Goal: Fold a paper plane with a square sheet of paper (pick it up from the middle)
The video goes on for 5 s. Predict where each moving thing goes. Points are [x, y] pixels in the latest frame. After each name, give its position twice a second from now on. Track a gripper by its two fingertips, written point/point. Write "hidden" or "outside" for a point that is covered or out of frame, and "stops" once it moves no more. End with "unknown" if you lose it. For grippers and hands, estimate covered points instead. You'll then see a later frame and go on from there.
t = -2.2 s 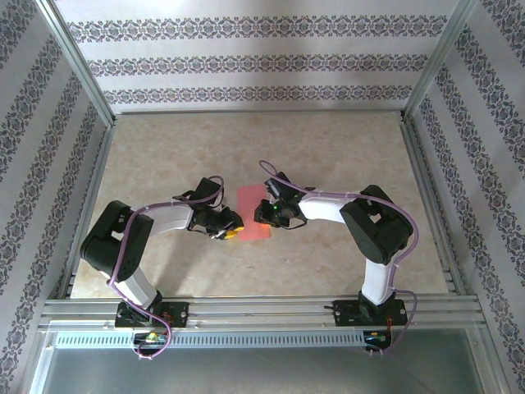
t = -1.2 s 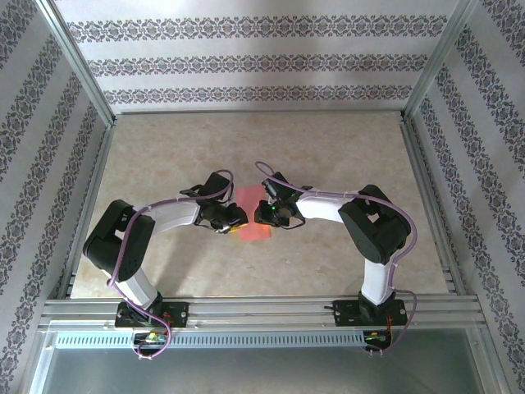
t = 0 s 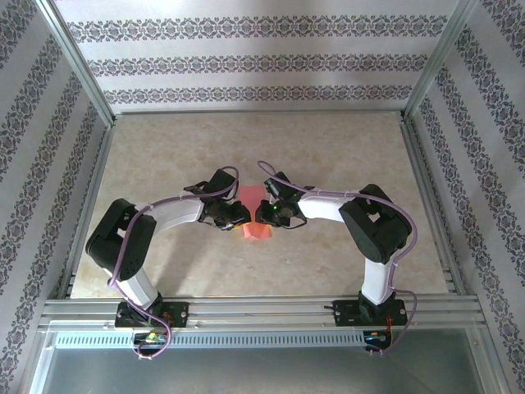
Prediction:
robot's left gripper: [243, 225]/[249, 222] [243, 224]/[248, 222] [242, 224]/[244, 222] [243, 223]/[243, 222] [245, 218]/[245, 218] [247, 216]/[248, 216] [247, 216]/[248, 216] [238, 222]/[244, 215] [240, 205]/[248, 200] [244, 214]/[248, 212] [245, 215]/[248, 214]
robot's right gripper: [259, 221]/[264, 223] [259, 221]/[264, 223] [258, 220]/[264, 222] [257, 218]/[266, 220] [266, 217]/[279, 212] [253, 232]/[262, 220] [252, 231]/[258, 221] [253, 230]/[253, 229] [249, 238]/[250, 237] [253, 239]/[253, 239] [256, 232]/[256, 232]

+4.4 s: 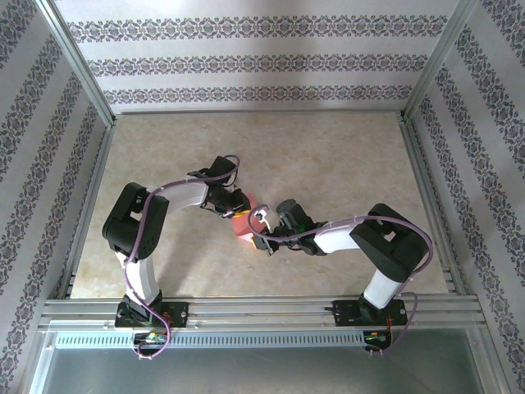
robot's right gripper: [252, 240]/[252, 240] [255, 234]/[255, 233] [260, 230]/[260, 230] [261, 227]/[261, 226] stops

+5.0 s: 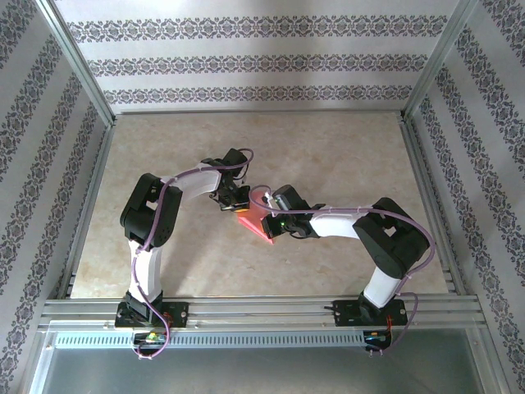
robot's left gripper: [245, 210]/[245, 210] [245, 210]/[246, 210] [244, 209]/[246, 209] [245, 208]/[248, 206] [255, 219]/[257, 217] [254, 223]/[256, 222] stops
robot's right gripper: [264, 225]/[265, 225] [264, 224]/[265, 224] [264, 225]/[265, 224] [264, 225]/[265, 224] [264, 224]/[265, 224] [264, 224]/[265, 224] [264, 223]/[264, 223] [263, 223]/[266, 222] [265, 211]/[269, 210] [261, 232]/[261, 232] [261, 235]/[262, 235]

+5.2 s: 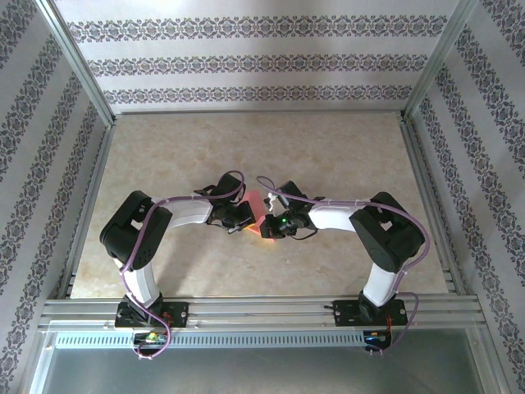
robot's left gripper: [252, 225]/[253, 224] [252, 225]/[253, 225] [252, 225]/[253, 225] [253, 225]/[254, 224] [255, 223]/[256, 222] [256, 221]/[257, 221] [258, 223]/[259, 222] [260, 227]/[261, 227] [249, 219]/[251, 219] [232, 209]/[233, 209] [250, 217]/[251, 217]

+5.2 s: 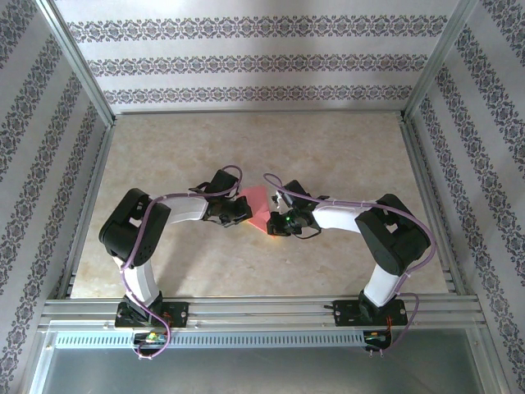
robot's left gripper: [250, 218]/[251, 217] [250, 218]/[250, 218] [249, 218]/[250, 218] [249, 218]/[250, 217] [239, 196]/[249, 191] [229, 218]/[240, 208] [236, 219]/[243, 212] [240, 218]/[246, 213] [242, 217]/[246, 213] [243, 216]/[246, 213] [248, 212]/[248, 212]
robot's right gripper: [270, 232]/[271, 232] [266, 227]/[267, 227] [264, 228]/[265, 228] [281, 243]/[282, 243] [278, 214]/[288, 213] [258, 215]/[264, 215] [262, 219]/[268, 220] [264, 220]/[270, 222] [264, 220]/[271, 222] [265, 220]/[271, 221] [268, 215]/[279, 215]

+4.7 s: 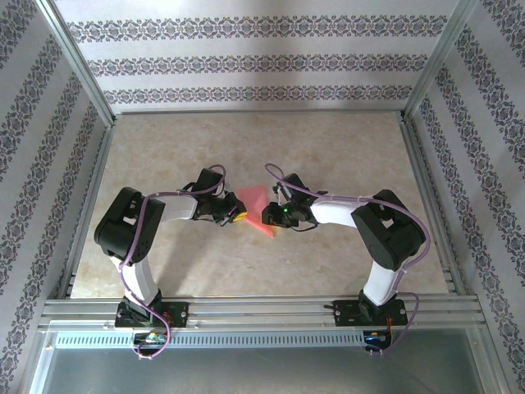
robot's left gripper: [245, 215]/[246, 213] [252, 208]/[252, 208] [255, 203]/[255, 203] [255, 204]/[256, 204] [254, 205]/[255, 204] [254, 206]/[255, 205] [255, 203]/[256, 201] [254, 205]/[256, 203] [254, 205]/[257, 203] [250, 206]/[256, 201] [221, 199]/[232, 188]
robot's right gripper: [264, 220]/[271, 221] [268, 217]/[280, 214] [268, 227]/[278, 222] [270, 226]/[276, 223] [272, 224]/[276, 223] [269, 218]/[280, 214] [271, 225]/[279, 222] [273, 222]/[278, 220] [279, 219]/[281, 218] [276, 220]/[277, 220] [267, 227]/[268, 227]

